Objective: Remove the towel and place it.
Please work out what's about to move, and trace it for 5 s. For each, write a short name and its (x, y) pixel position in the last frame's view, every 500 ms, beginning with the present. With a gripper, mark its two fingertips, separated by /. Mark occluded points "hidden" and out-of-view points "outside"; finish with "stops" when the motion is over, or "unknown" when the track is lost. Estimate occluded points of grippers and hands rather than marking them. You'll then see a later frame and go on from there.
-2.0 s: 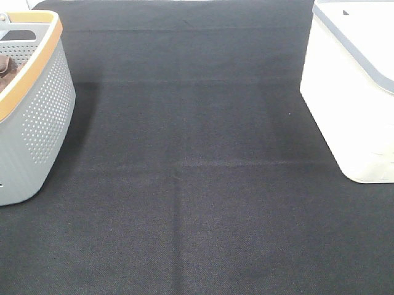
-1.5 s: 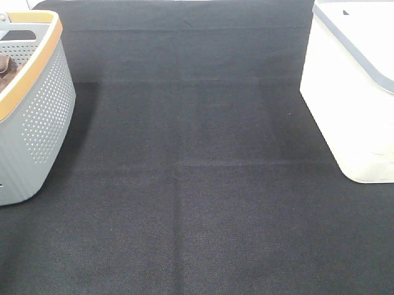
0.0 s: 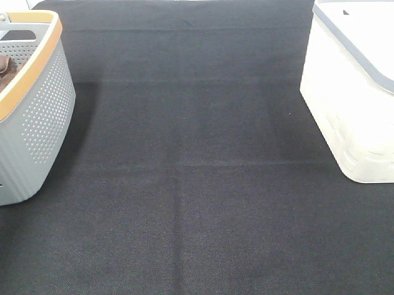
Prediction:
brown towel: hidden hidden hidden hidden hidden hidden hidden hidden (6, 57) (18, 37) (70, 34)

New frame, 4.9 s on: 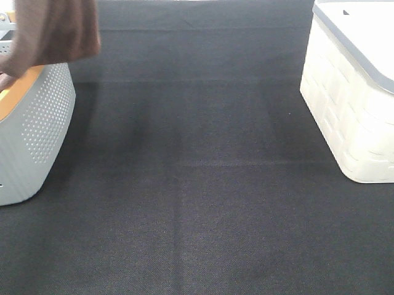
brown towel: (52, 29) (183, 61) (236, 83) (223, 79) (198, 91) (197, 96) (197, 98) (197, 100) (199, 94) (194, 84) (205, 81)
right gripper: outside outside (298, 106)/(340, 50) (230, 162)/(266, 112) (197, 155)/(231, 123) (161, 122)/(197, 105) (145, 122)/(182, 106) (130, 122)/(166, 107) (125, 115)/(162, 113) (135, 112)/(171, 114) (168, 84)/(199, 86)

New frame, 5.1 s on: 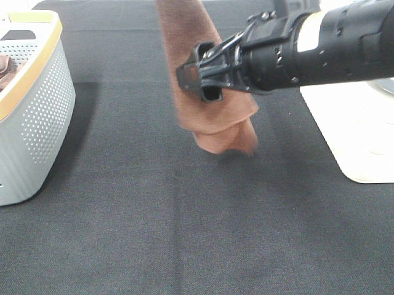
brown towel: (209, 80) (203, 86) (212, 95) (168, 111) (196, 111) (205, 109) (208, 108) (226, 120) (248, 115) (240, 98) (225, 80)
right gripper: (179, 75)/(208, 77) (185, 80)/(214, 80) (208, 88)/(240, 86) (212, 112)/(251, 106) (97, 140)/(143, 124) (46, 150)/(89, 142) (50, 168)/(84, 161) (114, 147)/(143, 147) (187, 114)/(216, 119) (193, 115)/(218, 115) (202, 109)/(223, 108)

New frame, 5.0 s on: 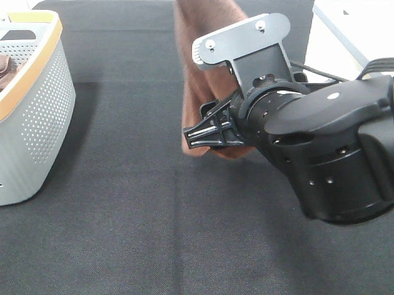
brown towel: (225, 80) (206, 92) (200, 89) (184, 99) (173, 98) (184, 95) (173, 86) (112, 127) (120, 132) (135, 137) (175, 117)
right gripper: (202, 109)/(223, 108) (207, 104)/(221, 101) (220, 92)/(227, 89) (208, 65)/(214, 60) (198, 52)/(204, 44) (243, 20)/(249, 14) (196, 21)/(202, 14) (79, 74)/(83, 65) (79, 186)/(84, 178) (165, 201)/(170, 194) (259, 101)/(263, 92)

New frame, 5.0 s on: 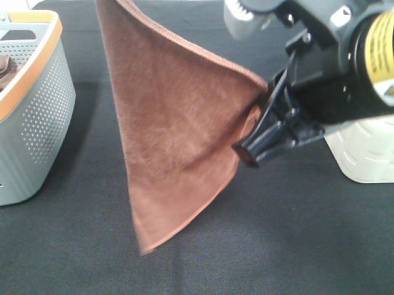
brown towel: (175, 117) (198, 77) (216, 43) (207, 40) (200, 74) (193, 109) (194, 146) (188, 177) (183, 189) stops
left gripper: outside outside outside outside outside (107, 86)/(113, 86) (101, 164)/(108, 164) (91, 206)/(101, 208) (62, 187)/(116, 208) outside outside
right gripper: (259, 101)/(263, 92) outside outside outside outside (270, 118)/(275, 118) (283, 187)/(289, 187) (311, 218)/(325, 212) (313, 232)/(358, 217) outside outside

